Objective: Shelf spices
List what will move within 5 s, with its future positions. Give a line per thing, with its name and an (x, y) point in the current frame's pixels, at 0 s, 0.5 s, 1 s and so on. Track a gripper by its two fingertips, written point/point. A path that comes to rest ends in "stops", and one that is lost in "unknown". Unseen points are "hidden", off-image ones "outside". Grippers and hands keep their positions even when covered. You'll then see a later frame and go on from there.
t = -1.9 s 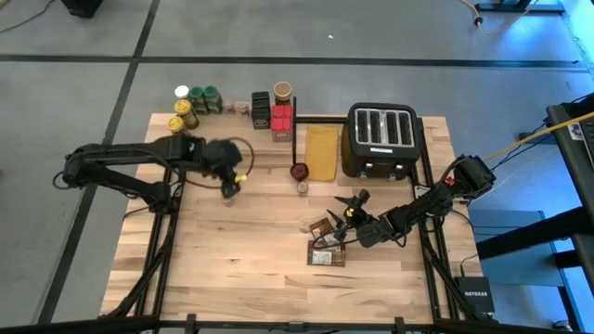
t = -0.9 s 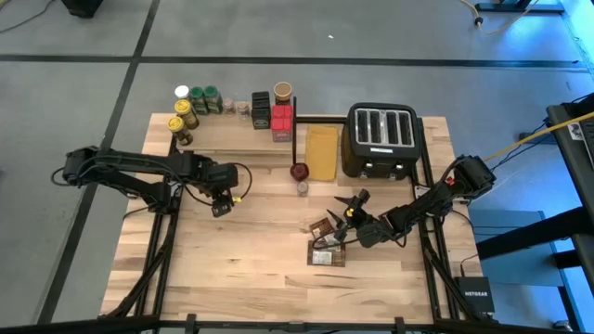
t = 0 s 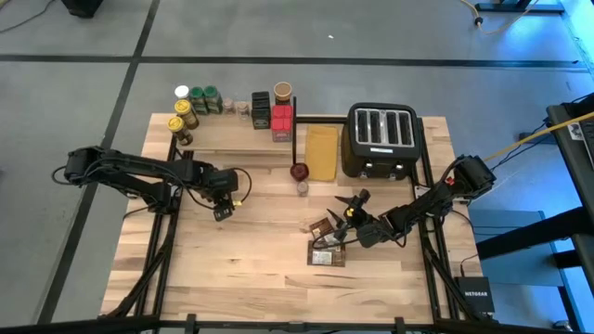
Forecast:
robot's left gripper: (227, 196)/(230, 206) (233, 194)/(237, 203) (234, 197)/(235, 200) (236, 190)/(240, 200) (227, 191)/(233, 204) (217, 199)/(222, 212) (219, 202)/(224, 212) (227, 198)/(231, 206) (231, 142)/(237, 150) (226, 121)/(233, 128) (226, 118)/(234, 127)

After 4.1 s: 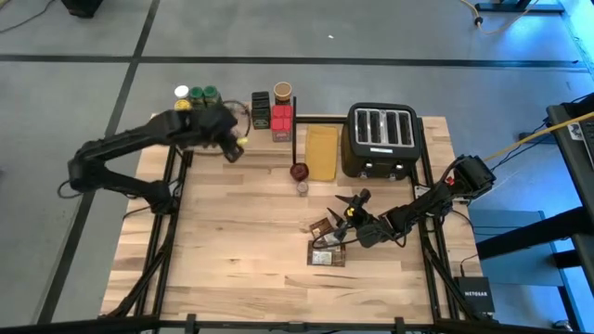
robot's left gripper: (230, 132)/(237, 140) (226, 120)/(233, 127) (225, 117)/(234, 126) (224, 112)/(233, 121) (230, 96)/(239, 106) (275, 136)/(280, 151) (306, 180)/(306, 193) (305, 179)/(307, 192) (304, 184)/(305, 197) stops

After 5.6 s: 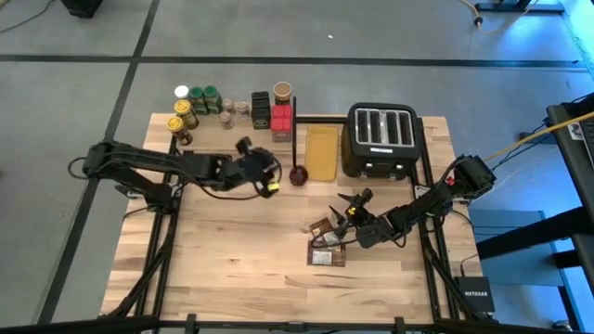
robot's left gripper: (276, 156)/(281, 165) (243, 127)/(251, 133) (235, 117)/(244, 122) (235, 113)/(244, 118) (235, 111)/(248, 118) (246, 118)/(257, 127) (254, 164)/(262, 178) (263, 184)/(267, 197) (264, 190)/(268, 204) (289, 218)/(290, 232) (297, 234)/(298, 248)
robot's right gripper: (330, 206)/(338, 195) (330, 205)/(338, 195) (330, 206)/(338, 195) (330, 205)/(338, 194) (330, 205)/(338, 194) (330, 205)/(338, 194) (327, 206)/(335, 194) (311, 224)/(313, 210) (331, 239)/(330, 225) (346, 254)/(346, 240) (346, 269)/(345, 254)

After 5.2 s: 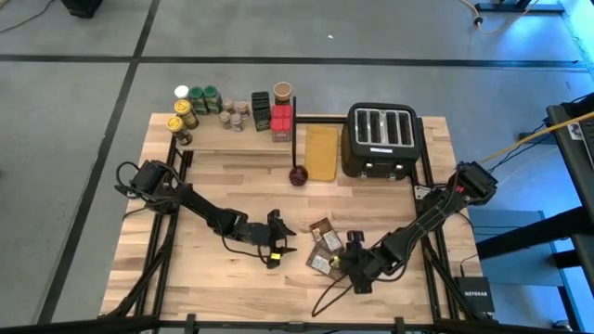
brown and orange spice box: (327, 263) (309, 259) (301, 257) (300, 257) (298, 255) (296, 253) (291, 251) (283, 250) (282, 248) stops
robot's left gripper: (297, 236)/(297, 250) (293, 236)/(294, 249) (286, 238)/(285, 252) (287, 237)/(281, 249) (289, 240)/(281, 251) (299, 237)/(294, 249) (298, 236)/(295, 250) (279, 233)/(281, 247) (268, 228)/(273, 239) (269, 228)/(274, 239) (275, 239)/(279, 251)
robot's right gripper: (345, 273)/(343, 258) (325, 265)/(323, 251) (319, 262)/(318, 248) (319, 262)/(317, 248) (310, 257)/(309, 243) (308, 256)/(307, 242) (302, 250)/(302, 236) (302, 252)/(302, 238) (292, 265)/(291, 250) (290, 261)/(289, 246) (290, 258)/(290, 244)

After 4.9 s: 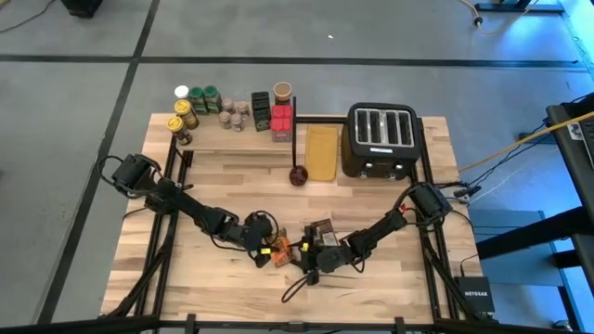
brown and orange spice box: (279, 248) (276, 242) (273, 236) (260, 195) (223, 138) hidden hidden hidden hidden (198, 115) (197, 115)
robot's left gripper: (275, 239)/(278, 251) (281, 242)/(284, 252) (278, 242)/(278, 242) (260, 195)/(260, 195) (221, 135)/(222, 135) (205, 121)/(206, 121) (208, 115)/(209, 115) (200, 111)/(205, 114) (193, 97)/(202, 104) (242, 138)/(247, 147) (286, 201)/(288, 211)
robot's right gripper: (290, 258)/(290, 244) (290, 258)/(290, 244) (297, 251)/(297, 238) (305, 250)/(306, 236) (304, 249)/(305, 236) (302, 252)/(303, 238) (302, 252)/(302, 238) (302, 253)/(302, 239) (302, 253)/(302, 239) (311, 256)/(310, 241) (330, 247)/(331, 233)

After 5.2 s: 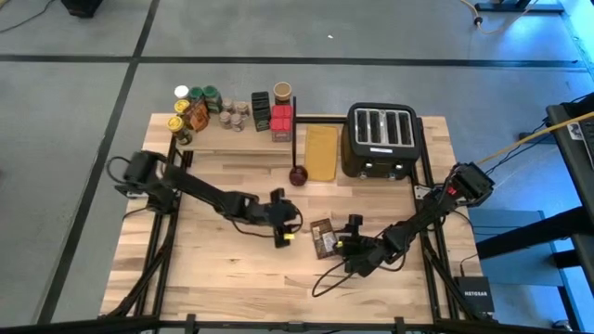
brown spice box with white label: (324, 238) (323, 238) (317, 249) (317, 249) (316, 252) (313, 252) (312, 258) (310, 261) (307, 259) (303, 256) (299, 253)
robot's left gripper: (298, 213)/(300, 223) (308, 215)/(310, 224) (308, 213)/(310, 222) (307, 219)/(309, 228) (310, 219)/(312, 229) (308, 220)/(311, 229) (308, 223)/(310, 231) (310, 226)/(311, 236) stops
robot's right gripper: (333, 246)/(334, 232) (332, 248)/(333, 234) (324, 261)/(324, 246) (336, 257)/(334, 243) (330, 257)/(327, 245) (326, 258)/(322, 246) (326, 259)/(320, 249) (325, 259)/(319, 248) (324, 259)/(319, 248) (318, 259)/(313, 248) (310, 250)/(306, 240)

